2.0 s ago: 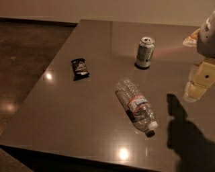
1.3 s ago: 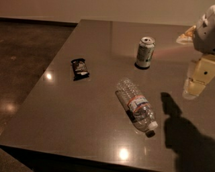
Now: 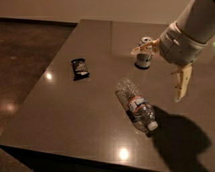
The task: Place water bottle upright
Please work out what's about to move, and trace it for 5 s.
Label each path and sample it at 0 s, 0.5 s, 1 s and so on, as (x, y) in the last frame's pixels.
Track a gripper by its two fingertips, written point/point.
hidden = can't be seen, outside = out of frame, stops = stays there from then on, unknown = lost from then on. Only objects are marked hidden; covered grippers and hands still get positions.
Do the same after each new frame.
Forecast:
robot gripper: (131, 53)/(177, 101) (128, 60)/(178, 99) (125, 66)/(180, 97) (123, 72)/(181, 95) (123, 74)/(183, 94) (118, 81)/(179, 93) (113, 95)/(173, 96) (113, 103)/(171, 98) (114, 108)/(170, 99) (126, 111)/(158, 105) (129, 110)/(152, 105)

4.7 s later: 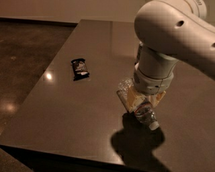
clear plastic water bottle: (138, 103) (137, 100) (135, 98) (129, 91) (128, 87) (130, 84) (130, 82) (128, 78) (123, 69) (119, 63) (121, 59)
robot gripper: (130, 112)/(154, 106) (129, 109)/(152, 104) (128, 105)/(150, 102) (119, 97)/(143, 98) (116, 90)/(140, 96) (117, 84)/(140, 95) (117, 81)/(140, 94) (114, 76)/(137, 91) (109, 67)/(130, 84) (106, 57)/(123, 77) (109, 49)/(120, 73)

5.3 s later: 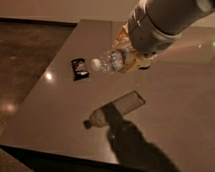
clear plastic water bottle: (125, 59) (124, 60) (125, 61) (127, 62) (129, 62) (130, 61) (130, 62) (127, 62) (124, 62) (122, 63) (120, 64)
robot gripper: (113, 48)/(120, 73) (113, 47)/(120, 72) (116, 48)/(120, 71) (121, 49)/(122, 70) (127, 48)/(125, 68) (130, 49)/(127, 66) (131, 50)/(127, 66) (129, 51)/(124, 67) (127, 50)/(122, 67) (125, 51)/(120, 67) (123, 51)/(118, 68)

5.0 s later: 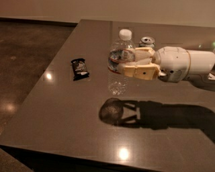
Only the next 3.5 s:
clear plastic water bottle: (120, 64) (116, 70) (111, 79) (106, 85) (103, 90) (102, 91) (102, 92) (105, 92)
robot gripper: (123, 51)/(118, 68) (119, 57)/(113, 75) (115, 66)/(108, 84) (109, 71)/(103, 90) (106, 75)/(100, 94) (105, 75)/(99, 95) (104, 74)/(99, 97) (111, 64)/(112, 118)

